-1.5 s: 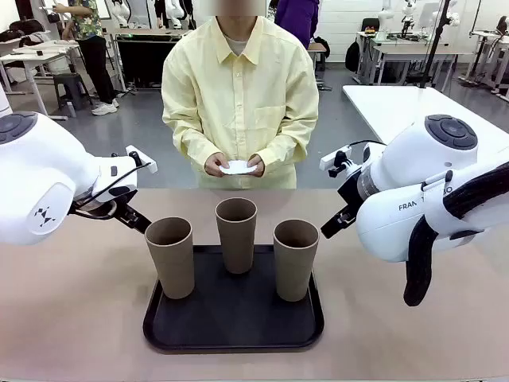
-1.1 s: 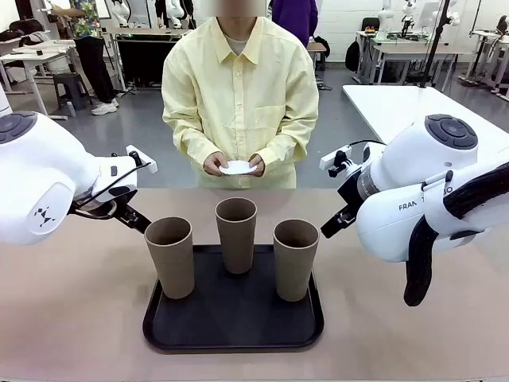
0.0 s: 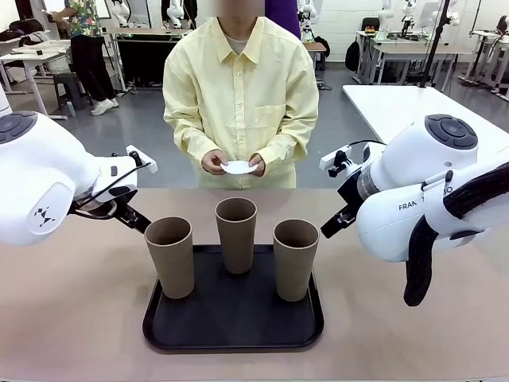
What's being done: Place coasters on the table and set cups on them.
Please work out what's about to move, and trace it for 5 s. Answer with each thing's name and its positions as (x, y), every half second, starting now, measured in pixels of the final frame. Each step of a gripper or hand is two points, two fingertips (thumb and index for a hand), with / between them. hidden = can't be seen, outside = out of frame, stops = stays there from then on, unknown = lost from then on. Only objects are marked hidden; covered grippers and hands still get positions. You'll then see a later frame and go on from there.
white paper coaster: (238, 167) (238, 167) (238, 166) (238, 166) (238, 166) (238, 166) (237, 166) (236, 165) (226, 165) (175, 172) (96, 215)
hand on the left: (227, 164)/(226, 170) (227, 164)/(226, 170) (227, 163)/(226, 169) (227, 164)/(226, 169) (227, 164)/(226, 169) (227, 164)/(226, 169) (227, 163)/(225, 169) (225, 162)/(223, 168) (216, 162)/(215, 167) (167, 170)/(168, 174) (91, 208)/(81, 205)
robot's left gripper: (152, 235)/(126, 218) (130, 204)/(103, 184) (66, 234)/(39, 211) (40, 250)/(12, 226) (51, 234)/(32, 225) (34, 183)/(41, 212) (8, 180)/(13, 217) (4, 179)/(6, 217) (9, 180)/(8, 218) stops
robot's right gripper: (351, 215)/(325, 233) (371, 195)/(342, 212) (422, 196)/(384, 217) (437, 205)/(397, 229) (432, 221)/(396, 225) (439, 234)/(431, 200) (481, 237)/(482, 193) (503, 242)/(504, 197) stops

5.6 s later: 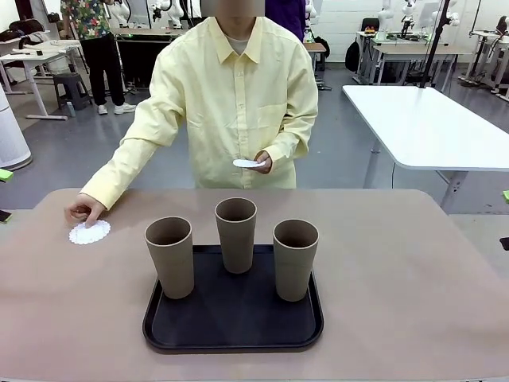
stack of white paper coasters: (249, 163) (233, 166) (223, 167) (223, 168) (230, 167) (237, 167) (242, 166) stops
hand on the left: (87, 225)/(82, 216) (194, 176)/(197, 179) (213, 167)/(214, 173) (213, 166)/(213, 173) (219, 166)/(220, 171) (227, 166)/(226, 171) (232, 165)/(230, 170) stops
hand on the right: (258, 162)/(254, 169) (242, 164)/(238, 171) (231, 163)/(228, 172) (231, 164)/(228, 172) (238, 165)/(235, 172) (245, 165)/(245, 172) (250, 164)/(252, 171) stops
robot's left gripper: (9, 180)/(9, 218) (9, 180)/(9, 218) (22, 190)/(17, 215) (63, 223)/(57, 212) (90, 239)/(83, 221) (87, 240)/(82, 223) (99, 249)/(115, 220) (125, 248)/(144, 221) (123, 249)/(142, 222) (124, 248)/(143, 222) (126, 242)/(140, 217)

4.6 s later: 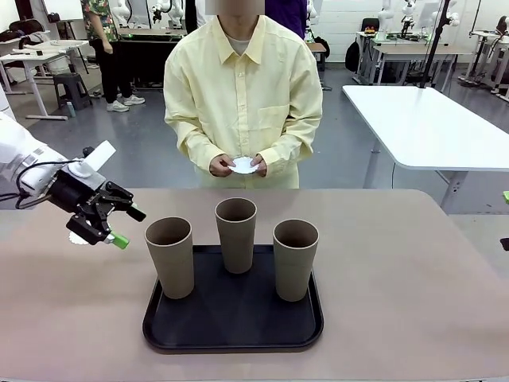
tall brown cup: (171, 256) (171, 256) (171, 256) (171, 256) (171, 256) (171, 256) (171, 256) (170, 259) (171, 259) (159, 238) (144, 198)
robot's left gripper: (126, 245)/(144, 220) (125, 245)/(139, 220) (123, 264)/(141, 238) (132, 268)/(150, 242) (143, 269)/(161, 243) (156, 274)/(175, 248) (161, 280)/(181, 254) (171, 280)/(185, 263) (166, 284)/(185, 260) (158, 268)/(177, 244) (140, 218)/(156, 197)

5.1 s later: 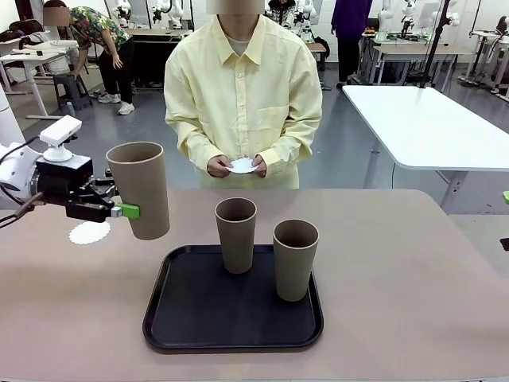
tall brown cup: (141, 189) (121, 183) (102, 176) (86, 170) (70, 164) (58, 161) (61, 170) (64, 181) (68, 189) (71, 196) (74, 202)
robot's left gripper: (139, 213)/(155, 192) (139, 213)/(154, 192) (96, 199)/(111, 178) (60, 181)/(72, 164) (59, 179)/(70, 162) (59, 179)/(71, 162) (63, 191)/(76, 175) (64, 200)/(76, 183) (69, 206)/(79, 191) (73, 213)/(83, 198) (75, 218)/(85, 203)

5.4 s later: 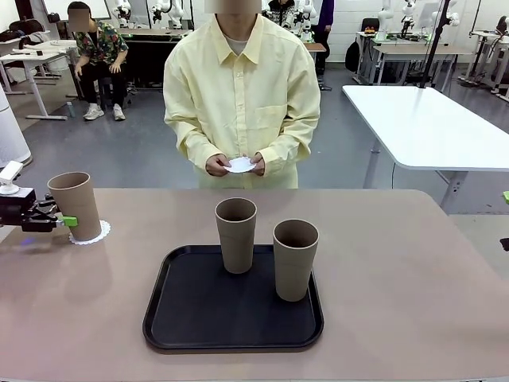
robot's left gripper: (77, 222)/(86, 206) (76, 224)/(87, 207) (74, 229)/(87, 210) (74, 230)/(87, 211) (71, 230)/(85, 212) (67, 231)/(82, 214) (64, 232)/(80, 215) (62, 230)/(78, 213) (56, 230)/(72, 213) (21, 205)/(32, 184) outside

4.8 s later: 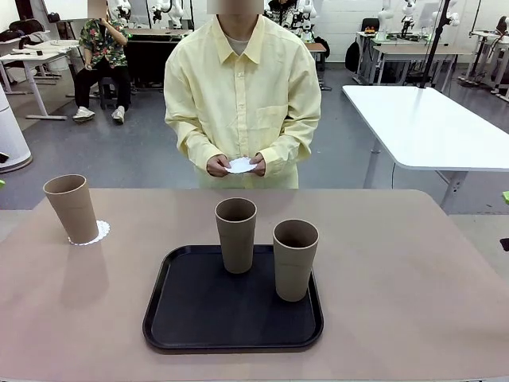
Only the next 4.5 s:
robot's left gripper: (2, 186)/(7, 161) outside outside outside outside outside outside (41, 223)/(14, 222) (54, 217)/(25, 216) outside

